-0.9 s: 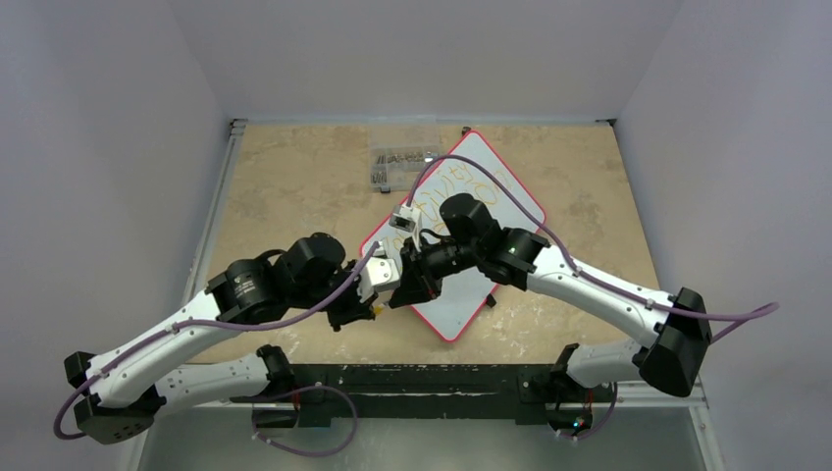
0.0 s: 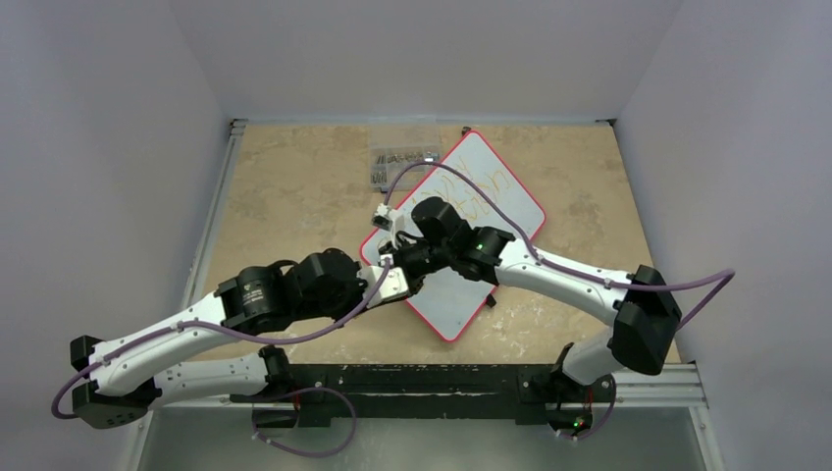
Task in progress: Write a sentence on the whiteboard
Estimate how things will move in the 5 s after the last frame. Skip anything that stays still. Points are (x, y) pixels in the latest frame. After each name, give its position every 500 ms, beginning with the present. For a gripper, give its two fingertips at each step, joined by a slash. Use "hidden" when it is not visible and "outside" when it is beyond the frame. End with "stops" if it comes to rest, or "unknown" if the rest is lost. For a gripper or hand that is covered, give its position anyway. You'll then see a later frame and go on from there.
white marker with yellow cap: hidden (368, 317) (385, 305) (395, 304) (398, 303) hidden (403, 290) (399, 264) hidden hidden (318, 276)
robot's left gripper: (372, 296)/(372, 298) (364, 261)/(375, 282) (345, 275)/(354, 302) (373, 300)/(376, 331) (396, 296)/(398, 314) (405, 301)/(406, 304) (406, 296)/(406, 299) (382, 273)/(384, 276) (321, 245)/(324, 246) (314, 263)/(317, 263) (322, 266)/(325, 266)
robot's right gripper: (372, 304)/(373, 303) (369, 316)/(370, 314) (384, 305)/(385, 303) (398, 302)/(398, 300) (400, 302)/(400, 299) (404, 303)/(405, 298) (406, 308)/(416, 273) (423, 270)/(453, 240) (424, 255)/(459, 231) (430, 261)/(465, 242) (444, 259)/(480, 243)

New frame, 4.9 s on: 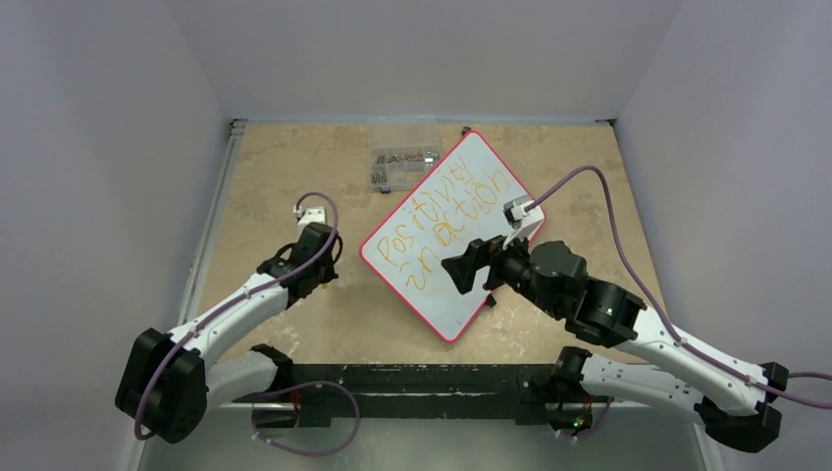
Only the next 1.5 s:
robot's left gripper: (322, 267)/(324, 267) (314, 265)/(336, 263) (304, 245)/(340, 239) (280, 243)/(319, 247)
robot's right gripper: (443, 260)/(479, 244) (449, 256)/(485, 242) (461, 247)/(498, 237) (479, 255)/(515, 252)

